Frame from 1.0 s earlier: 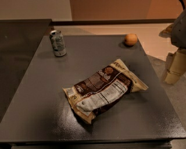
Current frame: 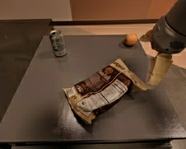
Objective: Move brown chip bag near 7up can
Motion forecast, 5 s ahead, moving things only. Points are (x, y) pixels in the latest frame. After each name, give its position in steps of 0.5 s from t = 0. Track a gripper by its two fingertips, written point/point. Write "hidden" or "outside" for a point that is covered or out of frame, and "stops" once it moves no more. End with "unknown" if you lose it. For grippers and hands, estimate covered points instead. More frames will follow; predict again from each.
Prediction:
brown chip bag: (102, 89) (102, 89) (102, 89) (102, 89) (102, 90) (100, 85) (97, 81) (93, 76) (85, 68) (82, 60) (80, 54)
robot gripper: (140, 40)/(149, 87) (127, 47)/(139, 92) (120, 55)/(132, 94) (117, 64)/(127, 93) (114, 72)/(122, 93) (111, 68)/(117, 84) (108, 65)/(111, 74) (103, 60)/(105, 65) (94, 52)/(97, 58) (90, 46)/(93, 51) (87, 40)/(90, 45)

